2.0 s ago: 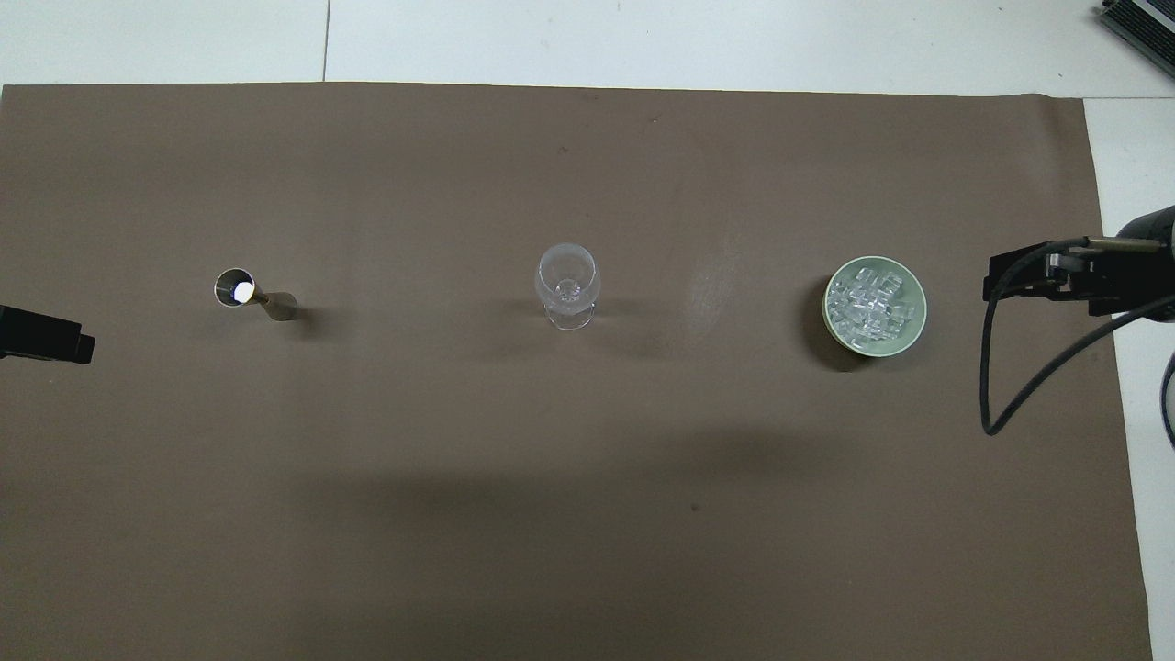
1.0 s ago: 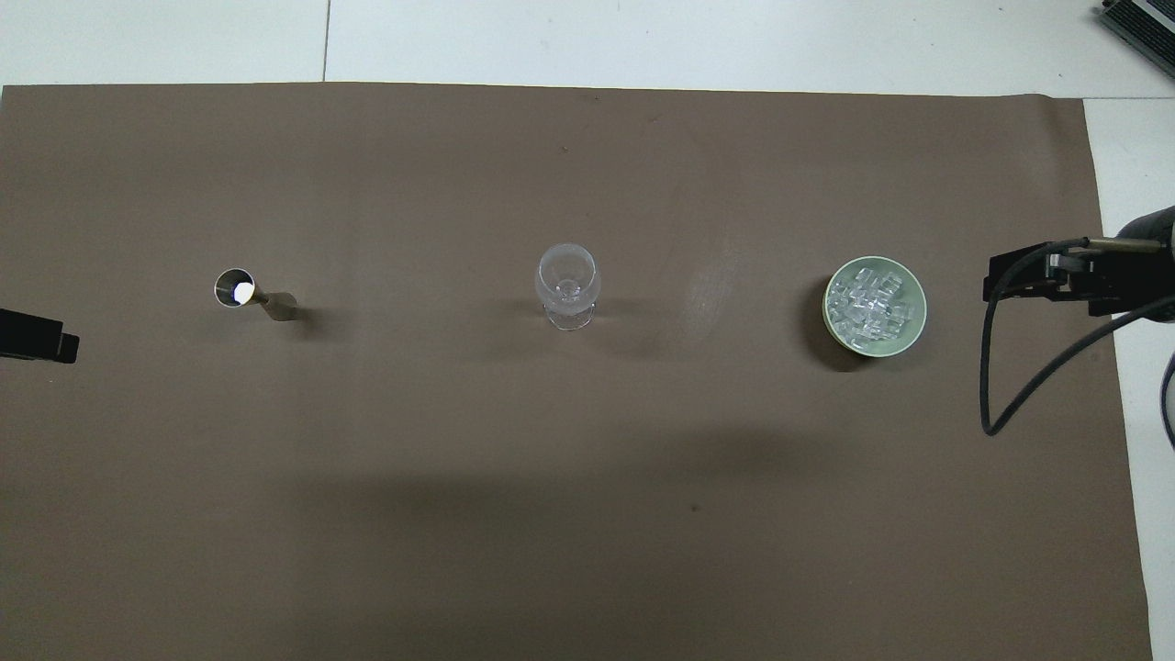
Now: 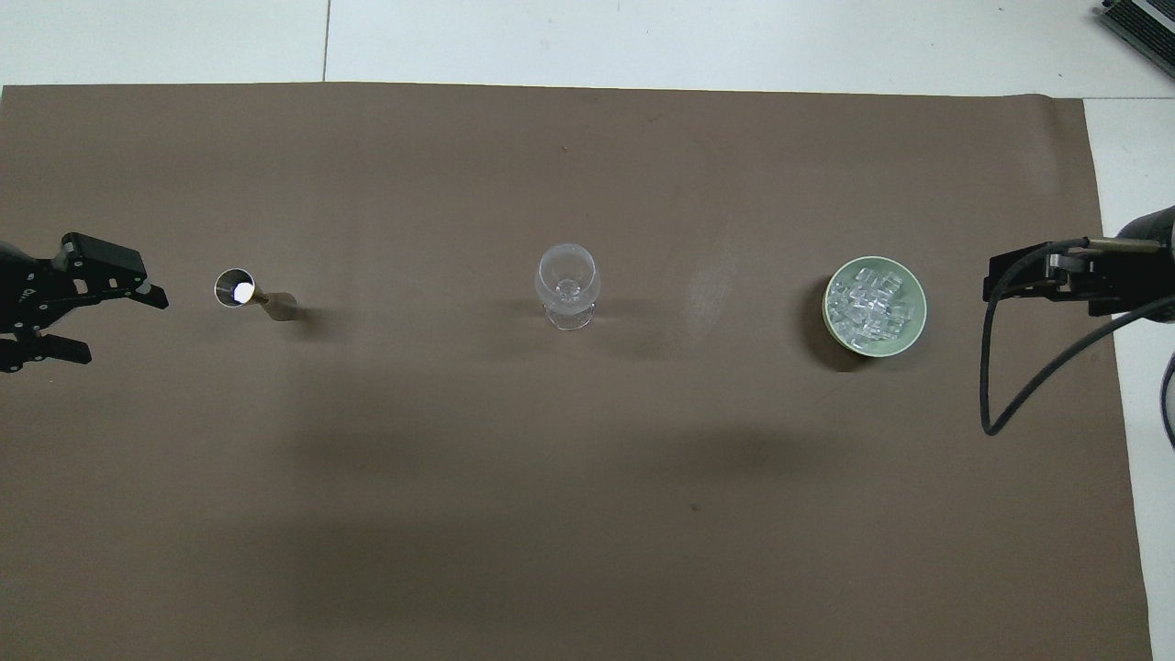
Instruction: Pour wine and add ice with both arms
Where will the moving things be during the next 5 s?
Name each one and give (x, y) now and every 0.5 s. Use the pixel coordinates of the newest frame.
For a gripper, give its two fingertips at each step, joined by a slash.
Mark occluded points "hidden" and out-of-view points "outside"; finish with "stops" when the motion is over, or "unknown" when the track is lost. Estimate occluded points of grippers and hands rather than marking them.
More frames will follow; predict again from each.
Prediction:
robot's left gripper: (162, 298)/(89, 347) (156, 279)/(113, 350) (158, 268)/(136, 345) (163, 272)/(148, 349) (163, 262)/(154, 340) (166, 265)/(152, 343) (164, 264)/(151, 341) (181, 261)/(175, 336) (189, 259)/(195, 326) (236, 250)/(247, 314) (247, 253)/(257, 316)

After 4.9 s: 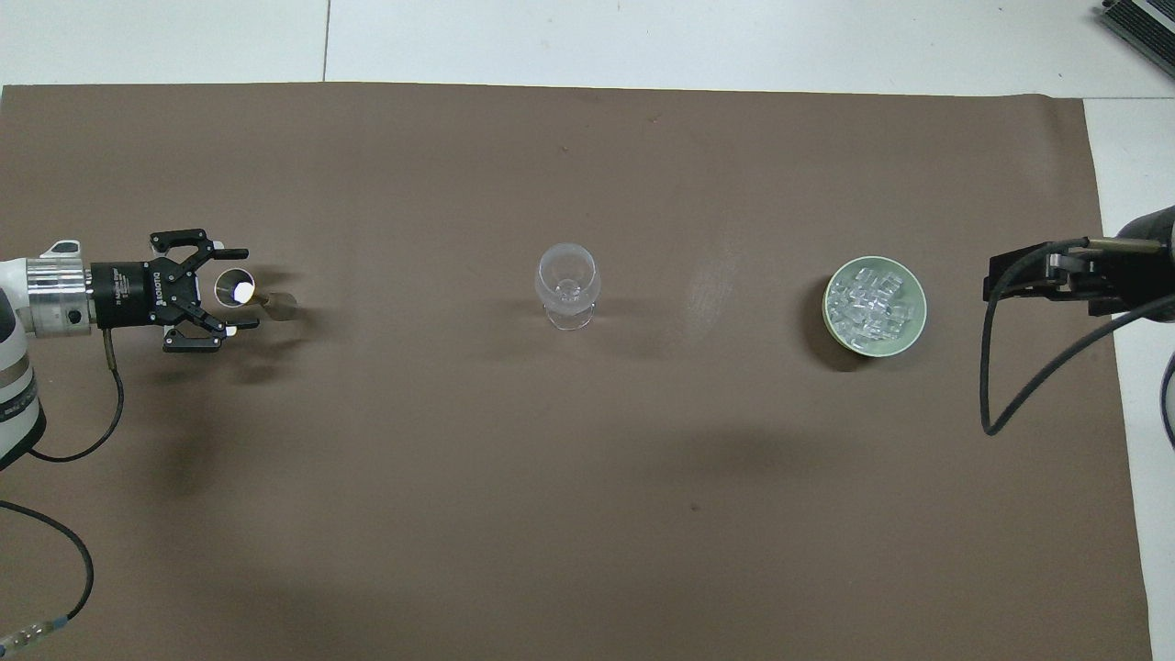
metal jigger: (255, 296) (255, 296) (255, 295) (254, 294) (253, 294) (252, 290) (258, 269) (270, 252) (338, 257) (391, 253) (454, 258)
robot's left gripper: (246, 252)/(257, 315) (253, 257)/(262, 317) (264, 266)/(270, 313) (268, 276)/(272, 302) (268, 283)/(271, 298) (266, 279)/(269, 295) (276, 256)/(279, 274) (284, 239)/(287, 258) (360, 250)/(362, 269) (408, 244)/(410, 263) (466, 250)/(469, 269)

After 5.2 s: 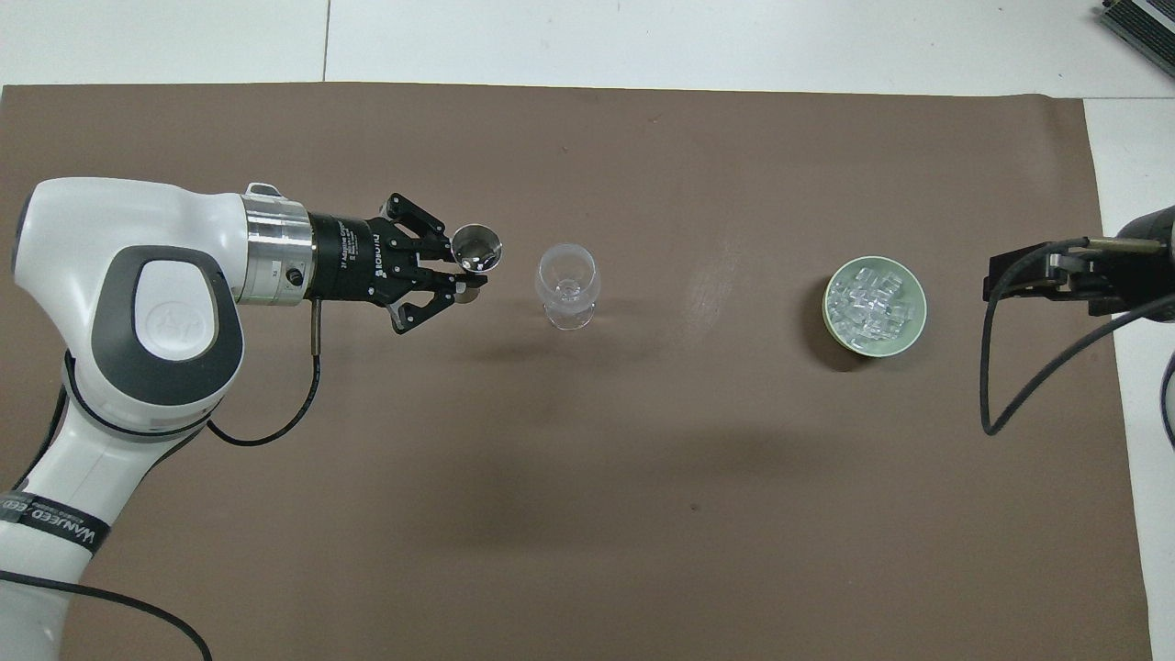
metal jigger: (474, 261) (481, 263) (497, 253) (506, 252) (515, 255) (522, 255) (525, 255) (527, 253) stops
robot's left gripper: (479, 255)/(481, 274) (483, 255)/(485, 275) (498, 244)/(502, 263) (505, 245)/(508, 264) (510, 245)/(512, 264) (517, 242)/(520, 262) (517, 239)/(518, 258) (518, 235)/(519, 255) (516, 230)/(516, 250) stops

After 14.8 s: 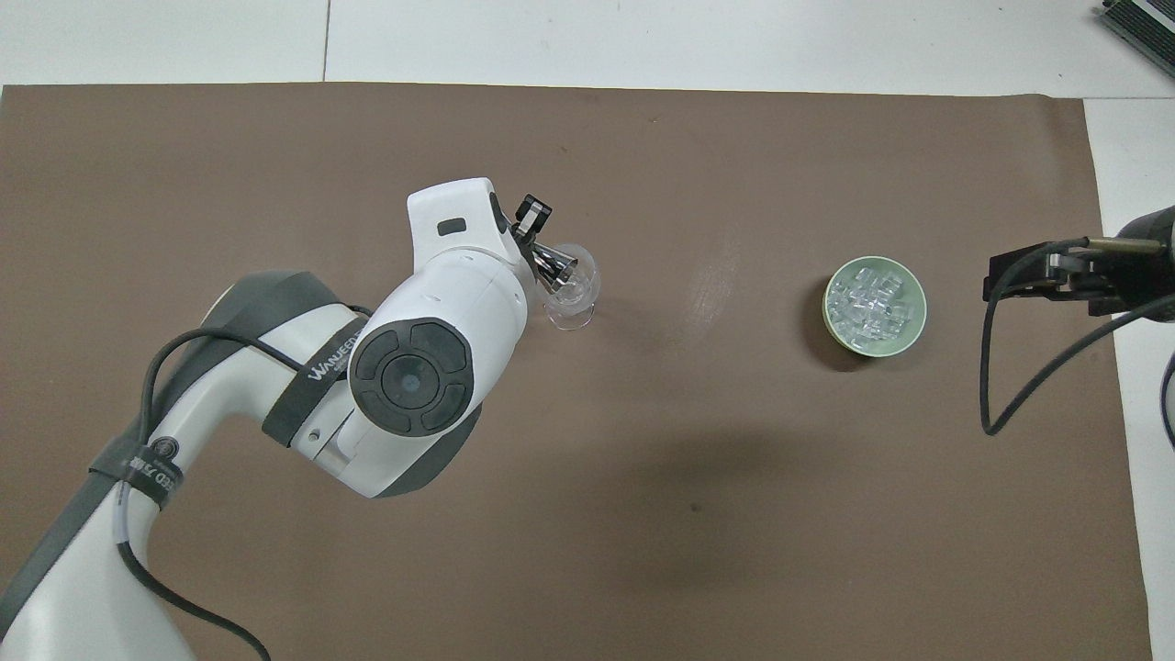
metal jigger: (532, 248) (532, 248) (530, 240) (529, 235) (529, 235) (522, 240) (514, 272) (467, 285) (363, 266) (286, 276) (240, 274)
robot's left gripper: (527, 227)/(518, 242) (527, 226)/(518, 242) (525, 219)/(516, 235) (522, 213)/(513, 229) (523, 212)/(513, 229) (516, 220)/(507, 236) (510, 247)/(503, 265) (461, 265)/(456, 284) (365, 257)/(365, 277) (296, 268)/(299, 285) (256, 267)/(261, 282)

